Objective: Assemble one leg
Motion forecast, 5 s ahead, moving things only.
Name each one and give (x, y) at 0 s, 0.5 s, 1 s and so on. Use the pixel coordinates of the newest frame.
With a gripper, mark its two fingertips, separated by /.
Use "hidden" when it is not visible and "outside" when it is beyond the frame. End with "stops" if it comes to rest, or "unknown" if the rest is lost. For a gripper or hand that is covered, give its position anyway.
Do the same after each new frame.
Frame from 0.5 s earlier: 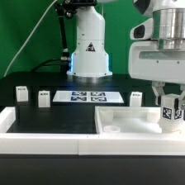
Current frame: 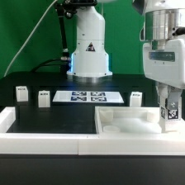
gripper: (165, 106)/(171, 109) (161, 105)/(175, 111) (154, 103)/outside (155, 105)/outside (160, 106)/(183, 108) (165, 107)/(181, 109) (165, 106)/(175, 110) (169, 105)/(170, 109) (169, 104)/(172, 111) (162, 102)/(183, 112) (155, 107)/outside

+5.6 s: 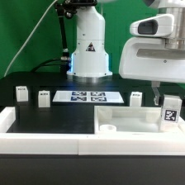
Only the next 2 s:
gripper: (161, 105)/(183, 107) (162, 105)/(179, 107) (162, 105)/(175, 109) (169, 104)/(172, 108) (169, 104)/(169, 108)

